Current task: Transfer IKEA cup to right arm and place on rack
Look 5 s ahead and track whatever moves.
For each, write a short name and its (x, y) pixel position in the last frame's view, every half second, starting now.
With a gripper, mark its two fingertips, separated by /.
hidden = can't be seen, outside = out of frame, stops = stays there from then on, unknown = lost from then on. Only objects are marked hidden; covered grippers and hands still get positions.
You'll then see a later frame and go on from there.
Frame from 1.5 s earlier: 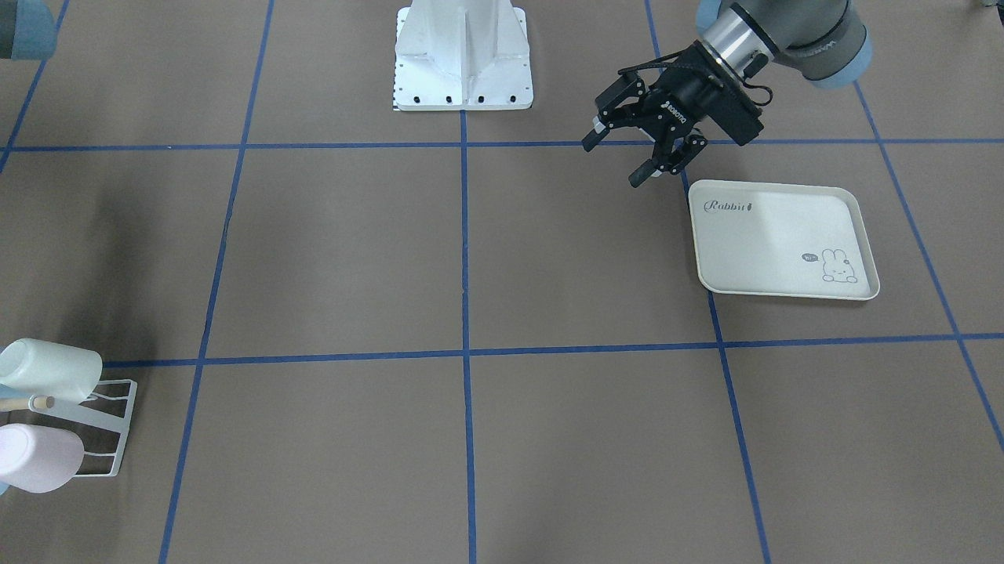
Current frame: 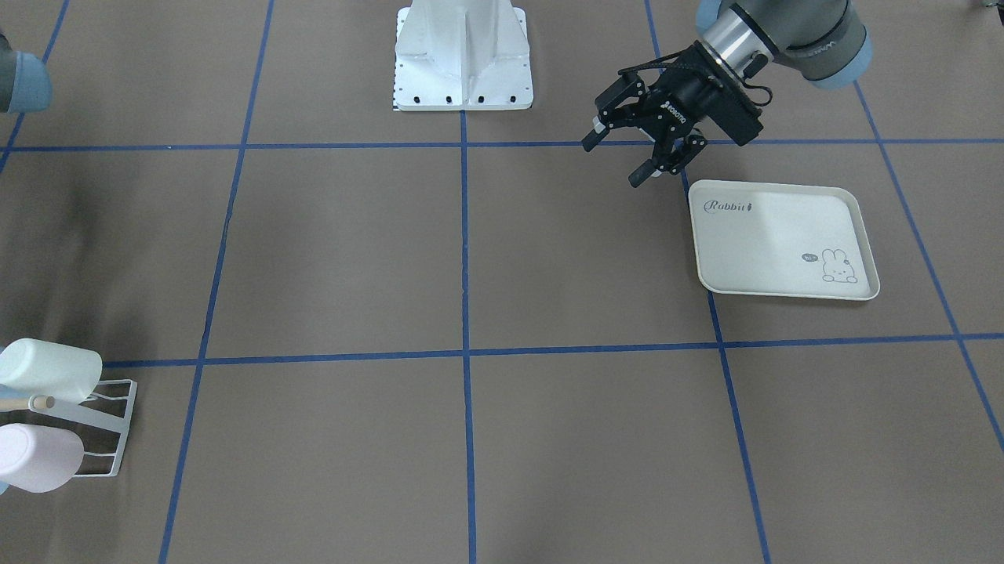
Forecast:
robot's left gripper: (630, 182)/(587, 148) (630, 182)/(587, 148) (632, 182)/(589, 148) (632, 181)/(589, 148) (631, 181)/(589, 148) (630, 182)/(588, 148) (630, 182)/(587, 148) (630, 181)/(587, 147) (630, 180)/(587, 146) (638, 182)/(595, 147) (750, 208)/(698, 175)
robot's right gripper: outside outside outside outside outside outside outside outside outside (31, 304)/outside (112, 269)/(33, 302)

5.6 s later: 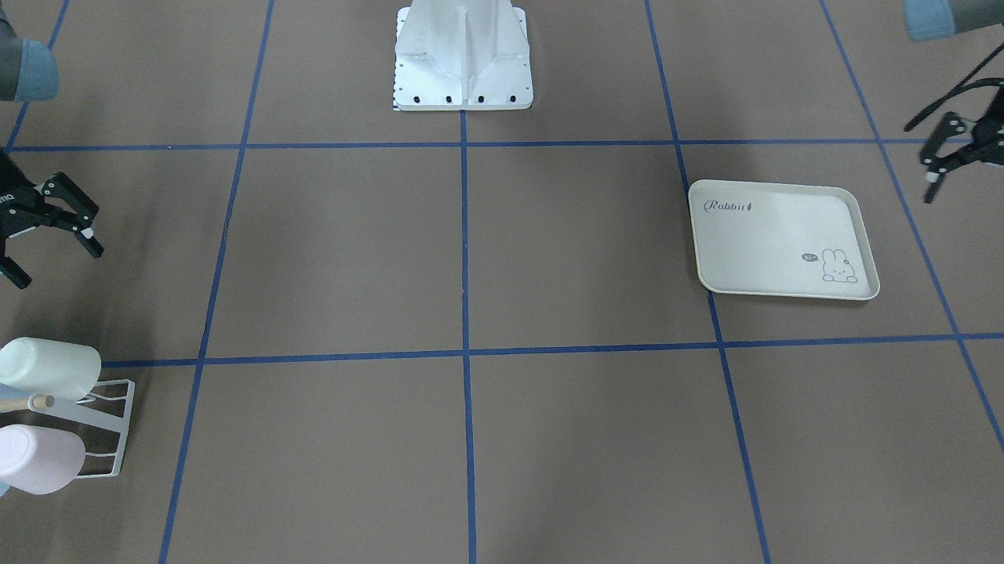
robot's left gripper: outside/(934, 201) outside outside outside stops
robot's right gripper: (97, 257)/(29, 286) outside outside outside outside outside outside outside outside outside outside

